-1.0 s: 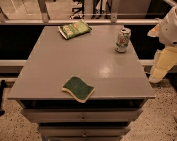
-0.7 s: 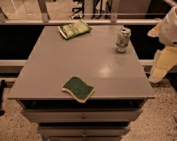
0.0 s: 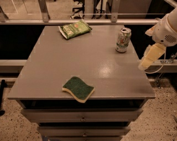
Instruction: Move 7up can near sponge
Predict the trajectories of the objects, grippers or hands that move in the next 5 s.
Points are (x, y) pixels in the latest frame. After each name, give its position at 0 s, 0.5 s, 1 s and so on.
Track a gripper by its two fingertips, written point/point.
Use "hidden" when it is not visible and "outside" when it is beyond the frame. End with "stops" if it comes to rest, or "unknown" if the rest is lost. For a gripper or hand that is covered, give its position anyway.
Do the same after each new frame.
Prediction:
7up can: (123, 40) (123, 40) (123, 40) (123, 40) (123, 40) (122, 40) (120, 40) (119, 40) (117, 40) (113, 43) (109, 52)
robot gripper: (140, 68)/(146, 33) (135, 62)/(144, 31) (129, 57)/(141, 30) (123, 52)/(138, 30) (117, 50)/(132, 32) (114, 44)/(122, 34) (112, 42)/(118, 34) (111, 42)/(116, 35) (110, 42)/(114, 35) (105, 46)/(110, 38) (100, 55)/(105, 46)

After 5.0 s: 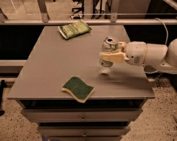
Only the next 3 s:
7up can: (109, 52) (105, 63) (100, 70) (97, 71) (95, 72) (94, 72) (93, 72)
robot gripper: (100, 55)/(105, 46) (96, 67)/(101, 57) (91, 74)/(96, 63) (89, 76)/(94, 63) (87, 78)/(92, 63) (86, 82)/(92, 61) (90, 88)/(96, 56)

